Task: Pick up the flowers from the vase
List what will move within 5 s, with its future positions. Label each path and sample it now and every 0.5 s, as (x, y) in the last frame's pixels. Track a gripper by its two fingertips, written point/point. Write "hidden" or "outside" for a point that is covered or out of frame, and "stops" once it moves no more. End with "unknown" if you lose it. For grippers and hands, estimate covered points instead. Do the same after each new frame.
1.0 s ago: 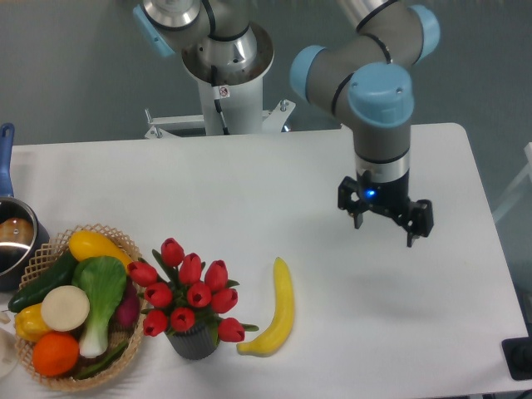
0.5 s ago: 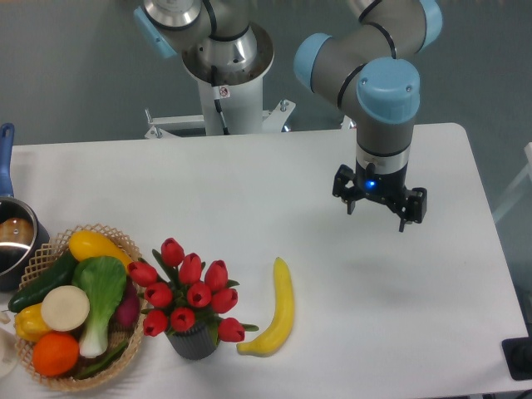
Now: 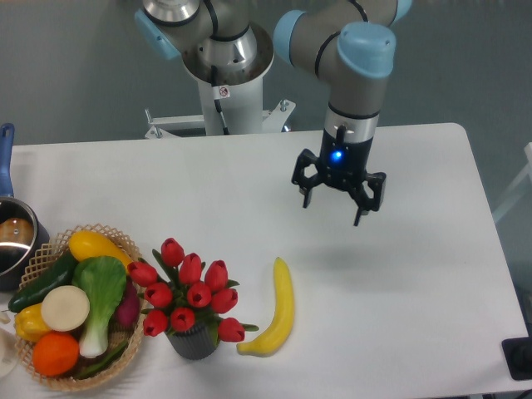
bouquet of red tulips: (189, 296) (189, 296) (189, 296) (189, 296) (182, 303) (170, 306) (167, 286) (166, 252) (179, 234) (221, 217) (308, 196)
gripper: (357, 217)/(311, 202) (303, 251)/(257, 226) (260, 289)/(218, 252) (228, 300)/(189, 261) (204, 318)/(174, 285) (183, 303)/(183, 303) (179, 288)/(179, 288) (177, 250)/(177, 250) (185, 244)/(185, 244) (224, 231)/(224, 231) (315, 202)/(315, 202)

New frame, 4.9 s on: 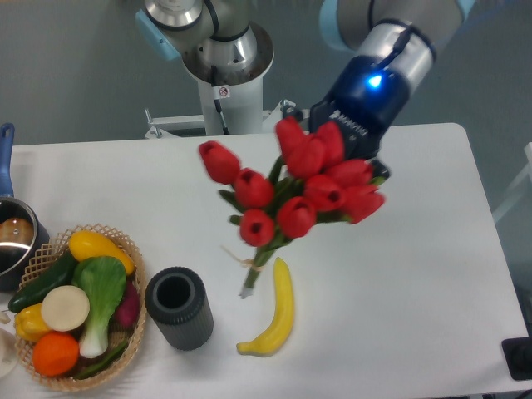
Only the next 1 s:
bouquet of red tulips: (289, 196) (376, 194) (432, 231)
gripper: (292, 208)/(292, 208) (379, 204)/(379, 204) (437, 227)/(437, 227)

